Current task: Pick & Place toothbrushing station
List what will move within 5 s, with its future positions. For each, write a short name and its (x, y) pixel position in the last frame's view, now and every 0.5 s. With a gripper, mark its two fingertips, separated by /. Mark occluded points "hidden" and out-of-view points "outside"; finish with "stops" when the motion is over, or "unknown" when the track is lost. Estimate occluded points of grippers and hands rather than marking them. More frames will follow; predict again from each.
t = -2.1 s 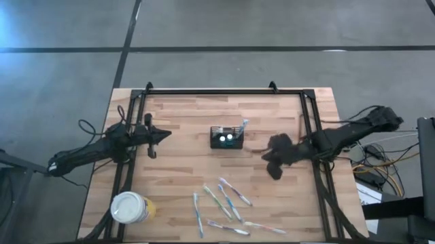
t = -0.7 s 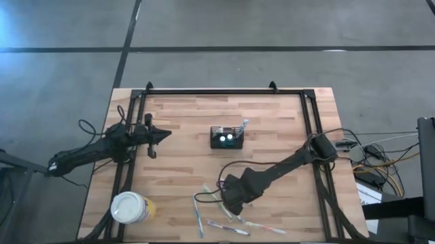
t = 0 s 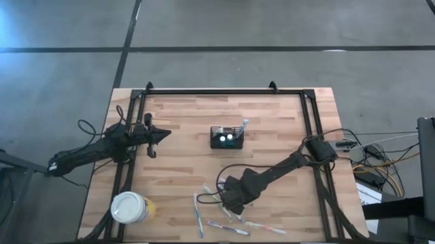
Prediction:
purple and white toothbrush: (236, 192) (236, 192) (235, 183) (254, 172) (278, 159) (290, 153) (293, 155) (291, 156) (288, 150) (284, 140) (250, 136)
robot's right gripper: (238, 196)/(241, 188) (240, 192)/(240, 192) (238, 187)/(238, 187) (245, 169)/(245, 169) (268, 157)/(268, 157) (283, 151)/(283, 150) (285, 154)/(285, 154) (283, 155)/(283, 155) (283, 153)/(283, 153) (281, 136)/(281, 136) (246, 133)/(246, 133)

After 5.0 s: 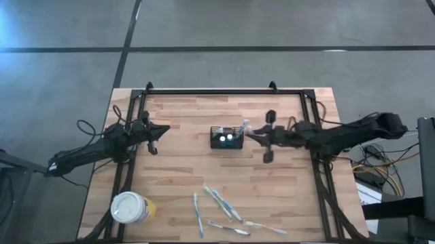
purple and white toothbrush: (250, 136) (241, 134) (239, 134) (237, 135) (236, 136) (235, 138) stops
robot's right gripper: (246, 133)/(246, 133) (238, 132)/(238, 131) (236, 132)/(236, 132) (235, 135)/(235, 135) (235, 137)/(235, 136) (234, 139)/(235, 135) (234, 139)/(236, 135) (236, 137)/(237, 135) (236, 139)/(237, 135) (238, 139)/(241, 135) (238, 137)/(241, 132)

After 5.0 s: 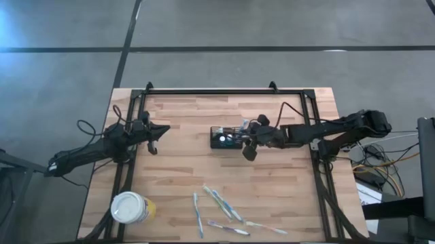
robot's left gripper: (170, 127)/(170, 128) (170, 127)/(170, 128) (170, 127)/(170, 127) (169, 125)/(169, 125) (169, 128)/(169, 129) (169, 128)/(169, 129) (170, 129)/(170, 129) (171, 131)/(171, 132) (171, 130)/(171, 130) (191, 141)/(191, 141) (198, 166)/(199, 167)
robot's right gripper: (238, 137)/(241, 132) (237, 134)/(239, 129) (239, 134)/(241, 129) (257, 152)/(257, 146) (280, 155)/(280, 153) (296, 138)/(296, 138) (293, 156)/(293, 155) (283, 148)/(283, 148) (281, 142)/(281, 142) stops

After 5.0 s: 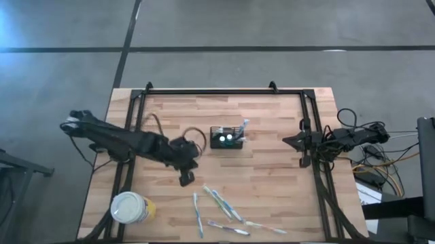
blue and white toothbrush: (198, 216) (198, 216) (198, 216) (198, 216) (198, 216) (199, 209) (200, 188) (199, 167) (199, 161) (201, 159) (202, 156)
robot's left gripper: (198, 164)/(198, 165) (196, 188)/(198, 194) (203, 206)/(200, 213) (201, 201)/(195, 207) (201, 203)/(195, 207) (199, 201)/(198, 202) (198, 178)/(197, 178) (193, 156)/(192, 156) (193, 150)/(192, 150) (194, 148)/(194, 148) (195, 146)/(194, 146)
robot's right gripper: (282, 140)/(282, 140) (282, 140)/(282, 140) (282, 140)/(282, 140) (282, 141)/(282, 141) (282, 141)/(282, 141) (282, 141)/(282, 141) (282, 140)/(282, 140) (274, 148)/(274, 148) (254, 159)/(252, 152) (224, 164)/(222, 155) (211, 167)/(208, 160)

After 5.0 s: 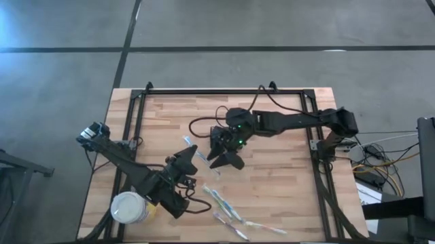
blue and white toothbrush: (202, 156) (202, 154) (203, 152) (203, 151) (201, 150) (216, 145) (246, 139) (257, 132) (262, 133) stops
robot's left gripper: (195, 145)/(194, 145) (195, 141)/(195, 141) (195, 140)/(195, 140) (196, 138)/(196, 138) (194, 143)/(192, 144) (179, 143)/(180, 146) (174, 147)/(175, 153) (174, 142)/(174, 143) (174, 150)/(174, 150) (174, 155)/(174, 155) (176, 147)/(176, 147)
robot's right gripper: (211, 167)/(208, 161) (211, 168)/(207, 162) (208, 163)/(206, 158) (208, 161)/(207, 160) (209, 159)/(208, 158) (225, 147)/(225, 146) (250, 141)/(250, 140) (257, 134)/(257, 133) (261, 136)/(261, 135) stops

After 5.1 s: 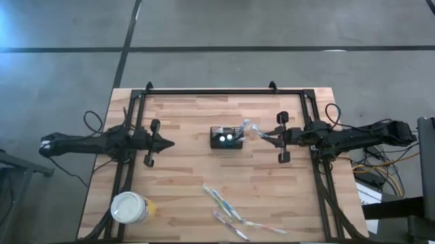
blue and white toothbrush: (263, 135) (259, 129) (233, 124) (217, 122) (208, 123) (207, 122) (207, 123) (206, 123) (189, 124) (171, 131) (159, 132)
robot's left gripper: (176, 145)/(176, 145) (177, 138)/(176, 139) (183, 128)/(183, 132) (198, 116)/(199, 127) (210, 116)/(210, 129) (211, 115)/(212, 126) (211, 119)/(211, 121) (212, 121)/(212, 122) (196, 121)/(196, 122) (174, 128)/(174, 130) (167, 132)/(167, 133)
robot's right gripper: (261, 136)/(261, 135) (256, 131)/(256, 130) (234, 125)/(234, 124) (214, 124)/(214, 123) (211, 124)/(211, 123) (211, 123)/(211, 122) (211, 123)/(211, 122) (212, 127)/(213, 119) (232, 128)/(233, 115) (262, 127)/(262, 126) (274, 134)/(274, 133)

